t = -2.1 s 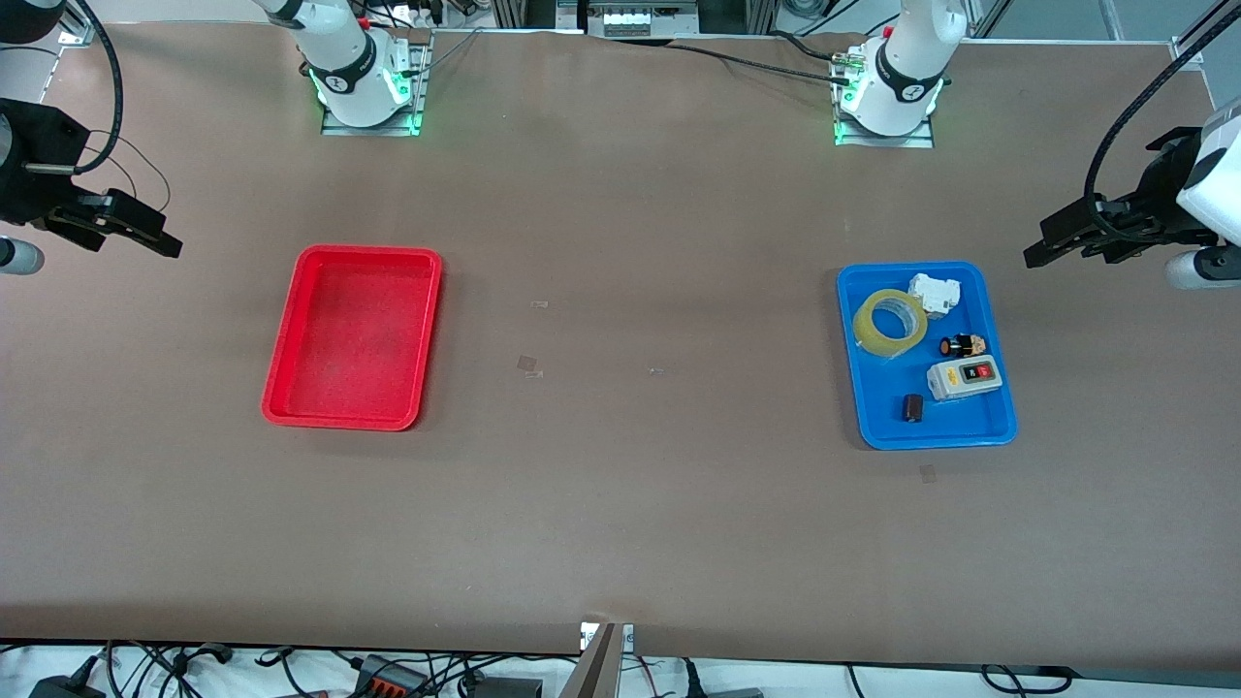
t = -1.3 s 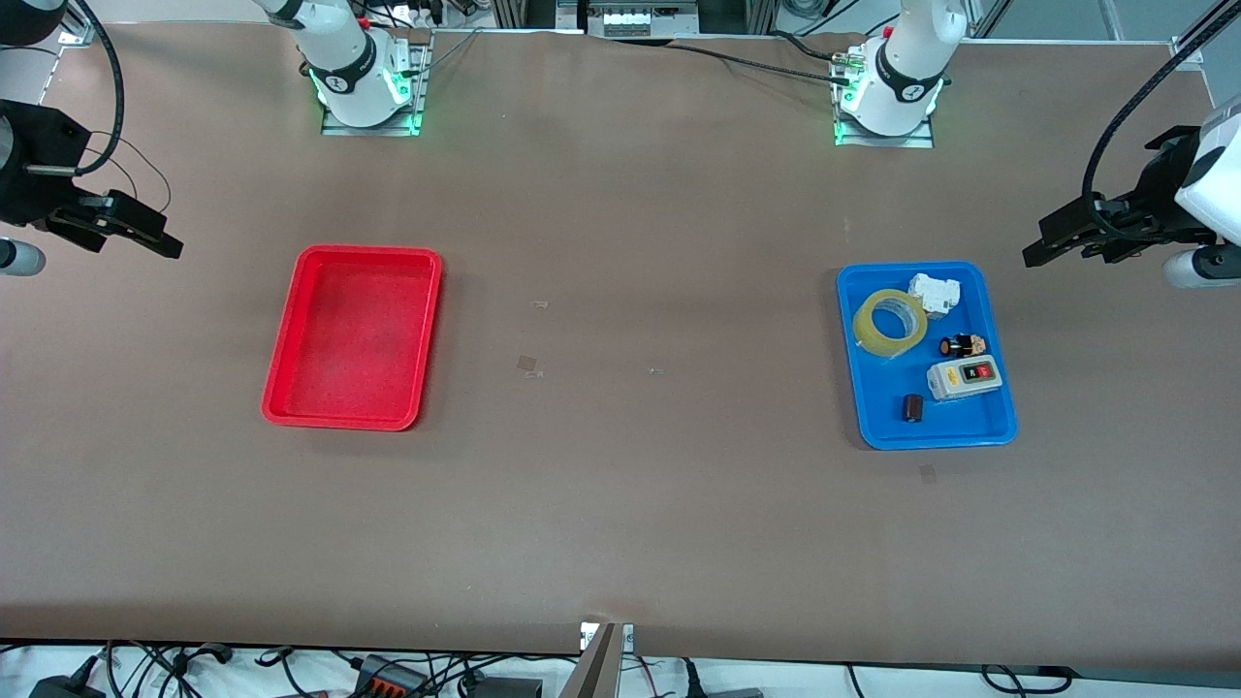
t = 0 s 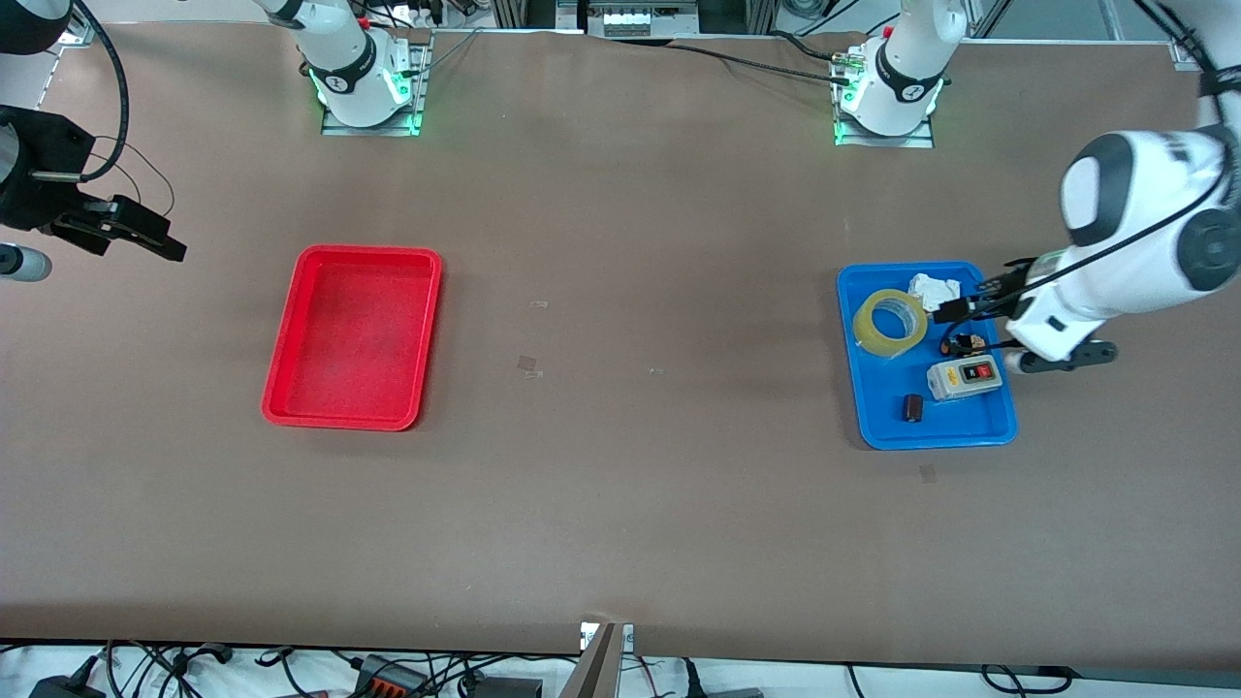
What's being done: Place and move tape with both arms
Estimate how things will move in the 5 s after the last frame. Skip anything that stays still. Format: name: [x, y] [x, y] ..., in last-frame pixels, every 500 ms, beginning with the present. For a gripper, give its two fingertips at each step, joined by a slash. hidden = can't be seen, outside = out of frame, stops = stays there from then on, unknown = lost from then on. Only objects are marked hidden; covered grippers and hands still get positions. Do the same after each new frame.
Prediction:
yellow tape roll: [890, 322] [890, 322] [890, 322] [890, 322] [887, 323] [883, 325] [889, 324] [897, 322] [816, 322] [687, 310] [628, 315]
robot's left gripper: [941, 316]/[996, 309] [908, 310]/[958, 303] [889, 319]/[938, 313] [884, 324]/[932, 317] [885, 325]/[925, 320] [899, 324]/[912, 322] [901, 323]/[914, 322] [920, 318]/[933, 317] [839, 317]/[853, 315] [711, 302]/[725, 298] [644, 304]/[656, 299]

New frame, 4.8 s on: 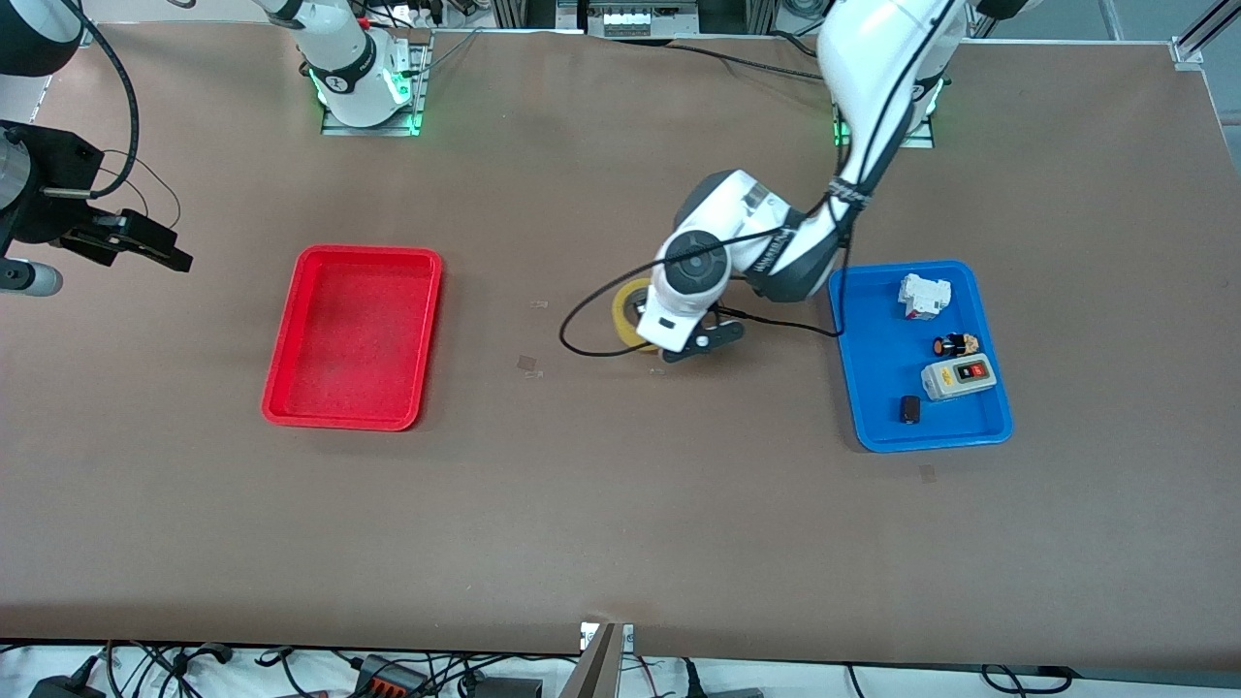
yellow tape roll: [646, 314] [593, 318] [576, 322] [576, 322] [576, 322] [576, 322] [576, 322] [576, 322] [576, 323] [547, 334] [418, 323]
robot's left gripper: [667, 304]/[680, 300] [611, 306]/[622, 301] [586, 316]/[613, 302] [590, 332]/[635, 308] [672, 336]/[725, 311] [822, 320]/[887, 300] [957, 272]/[1030, 258] [1040, 232]/[1118, 223] [1041, 210]/[1121, 204] [1036, 208]/[1117, 204] [1015, 198]/[1096, 198]
robot's right gripper: [101, 251]/[174, 259] [102, 256]/[175, 264] [128, 269]/[201, 273] [199, 296]/[270, 293] [339, 335]/[403, 333] [450, 337]/[506, 335] [504, 330]/[556, 327] [525, 326]/[574, 325] [537, 330]/[561, 329] [512, 333]/[524, 333] [376, 320]/[389, 321]

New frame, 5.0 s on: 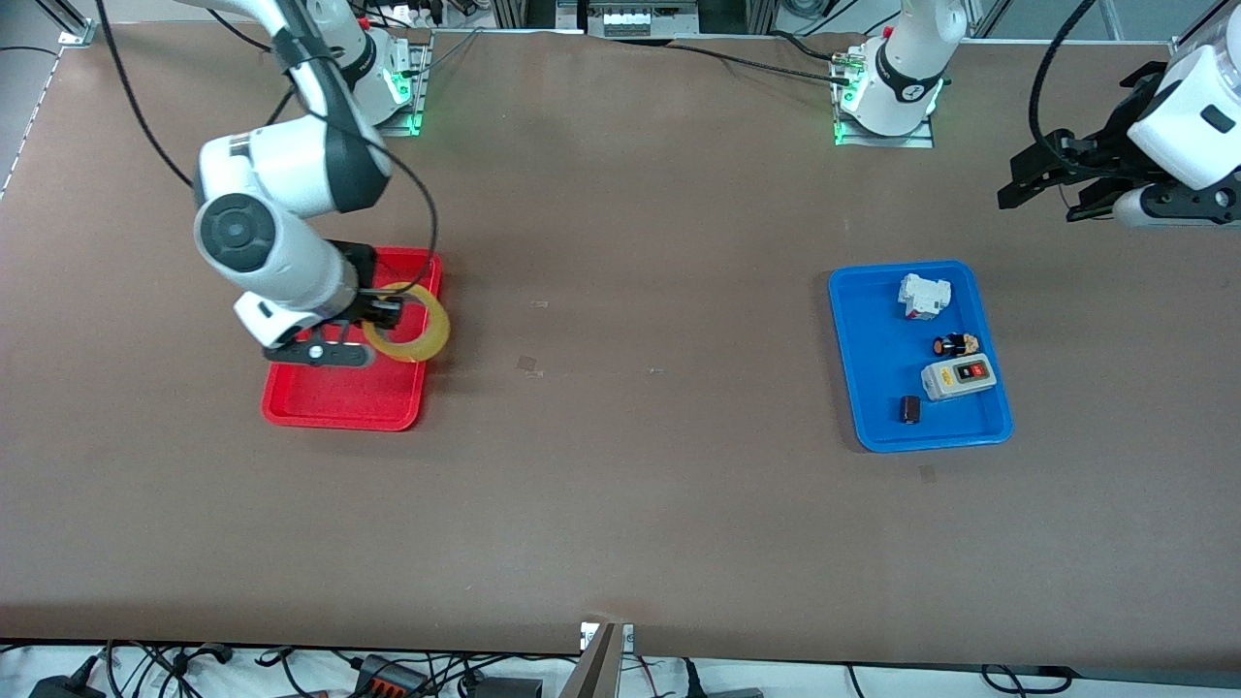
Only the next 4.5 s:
yellow tape roll: [405, 322] [354, 319] [350, 325] stops
robot's left gripper: [1012, 197]/[1093, 198] [1013, 205]/[1093, 205] [1019, 205]/[1101, 205] [1029, 215]/[1112, 213] [1030, 230]/[1112, 228] [1016, 238]/[1096, 236] [1015, 240]/[1095, 238] [1015, 241]/[1095, 239] [1022, 233]/[1104, 231] [1022, 232]/[1103, 230]
robot's right gripper: [365, 319]/[378, 320] [314, 317]/[326, 317] [314, 325]/[325, 324] [306, 333]/[332, 332] [245, 349]/[300, 347] [157, 307]/[223, 306] [98, 243]/[167, 246] [74, 229]/[150, 232] stops

